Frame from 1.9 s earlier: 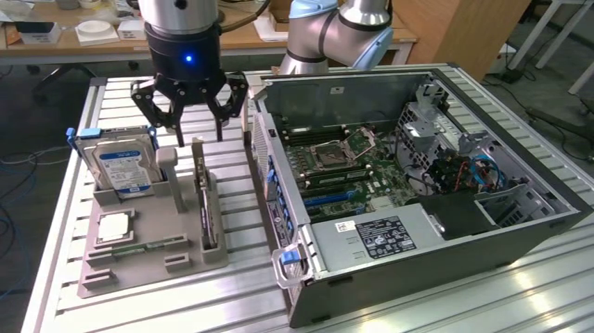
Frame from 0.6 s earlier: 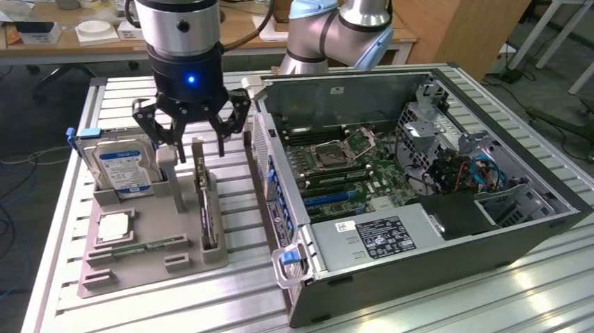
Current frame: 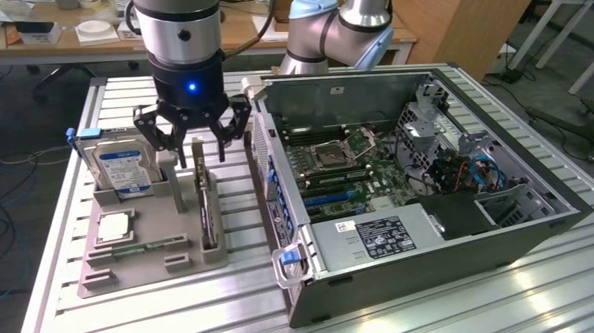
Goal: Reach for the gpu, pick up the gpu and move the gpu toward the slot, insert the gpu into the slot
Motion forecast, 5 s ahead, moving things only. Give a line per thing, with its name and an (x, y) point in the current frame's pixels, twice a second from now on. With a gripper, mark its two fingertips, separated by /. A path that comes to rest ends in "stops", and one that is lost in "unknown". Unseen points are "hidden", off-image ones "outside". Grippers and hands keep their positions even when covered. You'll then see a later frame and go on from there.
gripper: (220, 161)/(186, 167) (220, 166)/(186, 173) (221, 174)/(187, 180) (222, 181)/(188, 188) (222, 185)/(189, 192) (222, 188)/(189, 196) (221, 191)/(188, 198) (220, 193)/(187, 199) (220, 196)/(188, 202) (221, 199)/(188, 205) (221, 203)/(189, 209)

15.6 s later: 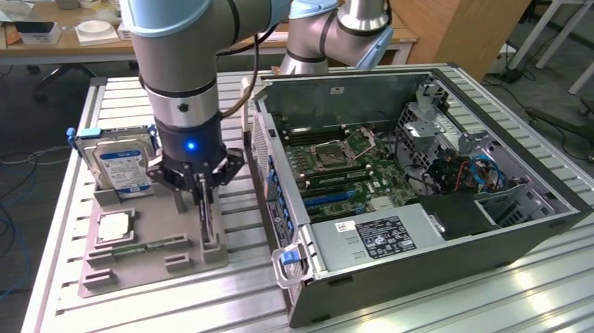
graphics card: (203, 190) (203, 188) (203, 186) (202, 184) (201, 181) (201, 180) (201, 179) (201, 178) (200, 176) (200, 174) (199, 171)
gripper: (209, 202)/(199, 203) (209, 200)/(198, 201) (208, 198)/(198, 199) (208, 195)/(198, 197) (208, 193)/(197, 195) (208, 193)/(197, 194) (208, 192)/(197, 193) (207, 190)/(197, 192) (207, 189)/(196, 190) stops

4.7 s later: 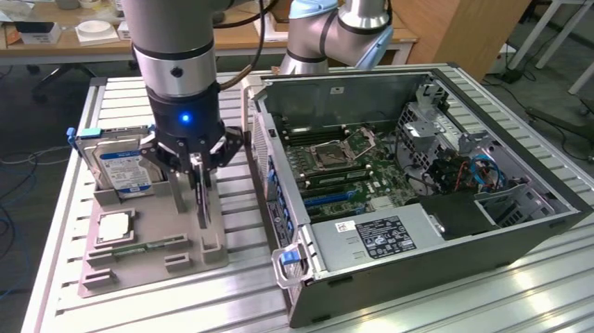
graphics card: (200, 173) (199, 170) (198, 167) (198, 164) (197, 161) (196, 158) (196, 155) (195, 151) (194, 147) (193, 143) (193, 139)
gripper: (207, 186)/(196, 187) (206, 183)/(195, 185) (206, 180)/(194, 182) (205, 177)/(194, 179) (205, 174)/(193, 175) (204, 171)/(193, 172) (203, 167)/(192, 168) (203, 163)/(191, 165) (202, 159)/(190, 160) (201, 155)/(189, 156) (201, 150)/(188, 151)

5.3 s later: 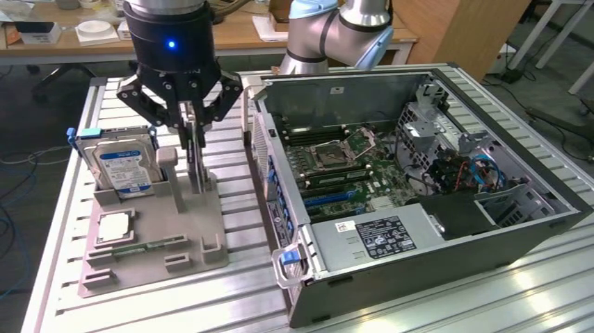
graphics card: (192, 136) (191, 134) (191, 133) (191, 131) (191, 130) (190, 130) (189, 129) (189, 125) (188, 121) (187, 115) (186, 110)
gripper: (200, 147)/(188, 148) (199, 143)/(187, 144) (198, 139)/(185, 140) (198, 138)/(185, 139) (197, 136)/(185, 137) (198, 137)/(185, 138) (197, 136)/(184, 137) (197, 132)/(183, 133) (196, 127)/(182, 128) (195, 122)/(181, 123) (194, 116)/(180, 117)

